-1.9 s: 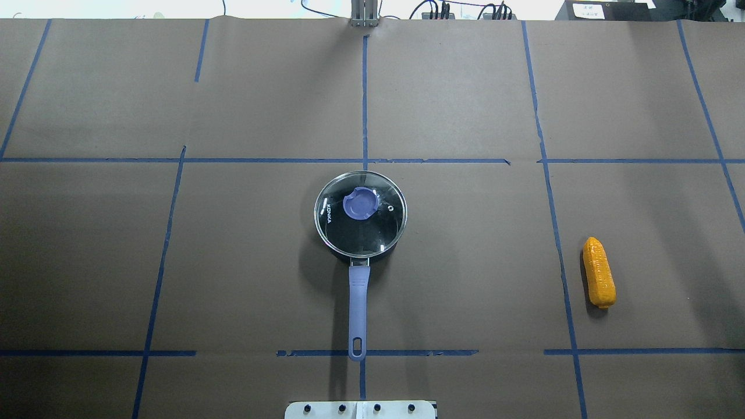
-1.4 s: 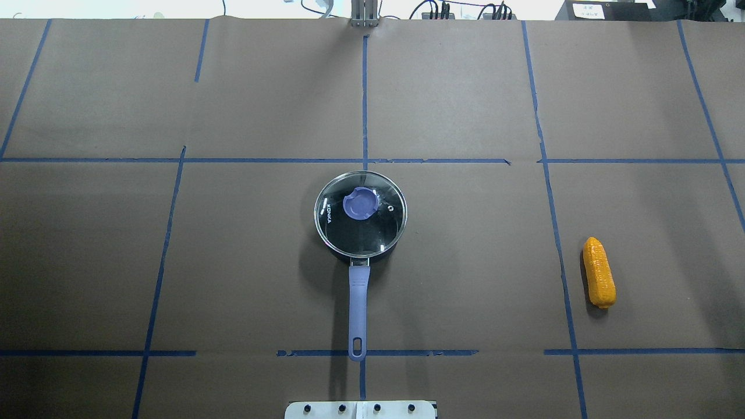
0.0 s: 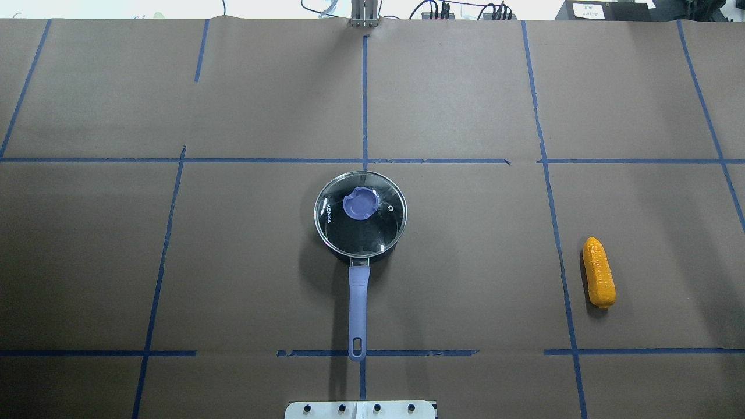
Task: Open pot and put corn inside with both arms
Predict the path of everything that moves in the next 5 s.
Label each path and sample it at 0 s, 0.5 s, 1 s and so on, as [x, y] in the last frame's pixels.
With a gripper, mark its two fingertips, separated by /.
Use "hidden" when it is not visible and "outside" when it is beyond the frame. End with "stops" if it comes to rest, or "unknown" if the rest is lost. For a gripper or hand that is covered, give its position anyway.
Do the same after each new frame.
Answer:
glass lid with blue knob: [361, 214] [361, 214] [361, 214] [361, 214] [361, 214] [361, 214] [359, 213] [349, 208] [313, 206] [232, 219] [223, 232]
robot's left gripper: outside outside [151, 207]/[202, 206] [293, 218]/[343, 216] [328, 212]/[377, 205] [335, 204]/[383, 196] [333, 204]/[380, 196] [343, 204]/[376, 198] [294, 191]/[331, 186] [212, 209]/[245, 209] [203, 223]/[234, 222]

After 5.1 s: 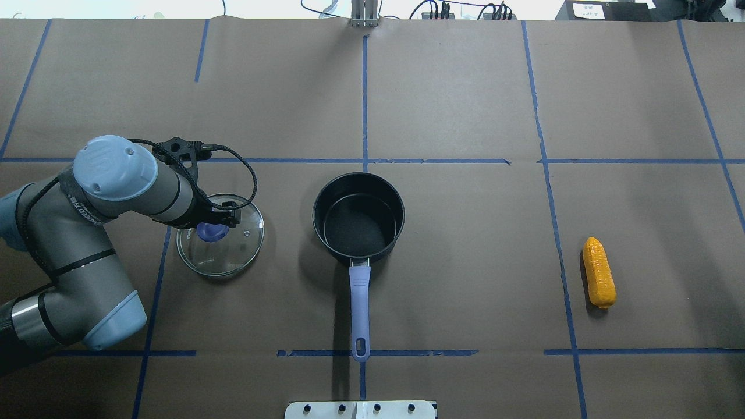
yellow corn cob: [598, 272] [598, 272] [598, 272] [598, 272] [599, 273] [599, 273] [568, 264] [458, 237] [394, 223] [378, 217] [370, 219]
robot's left gripper: [201, 224]/[232, 223] [183, 215]/[228, 212] [137, 205]/[186, 199] [114, 210]/[165, 204] [114, 210]/[164, 203] [113, 210]/[164, 203] [113, 206]/[164, 200] stops
robot's right gripper: outside [732, 200]/outside [654, 212]/[700, 213] [592, 246]/[635, 251] [585, 264]/[625, 267] [590, 270]/[612, 272] [564, 264]/[582, 265] [435, 235]/[453, 237] [378, 215]/[396, 219] [368, 208]/[386, 212] [360, 210]/[395, 216]

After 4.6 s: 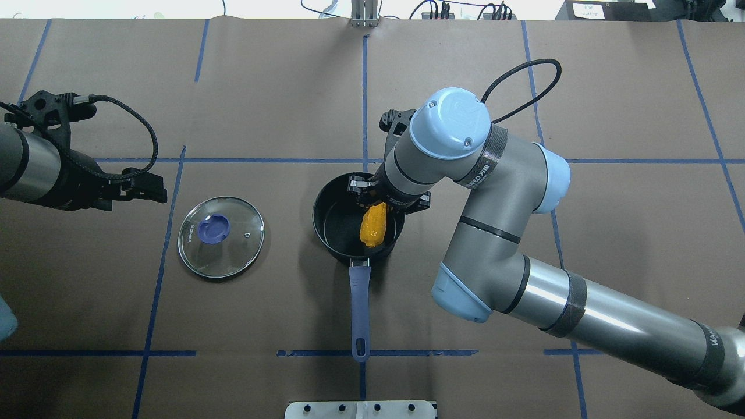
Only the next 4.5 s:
yellow corn cob: [375, 216] [369, 219] [363, 222] [357, 224] stops
robot's left gripper: [112, 204]/[163, 196] [112, 204]/[163, 197] [70, 191]/[123, 198] outside/[4, 160] outside outside outside outside outside outside
robot's right gripper: [368, 208]/[386, 212] [358, 209]/[399, 216] [420, 190]/[464, 199] [591, 180]/[635, 185] outside outside outside outside outside outside

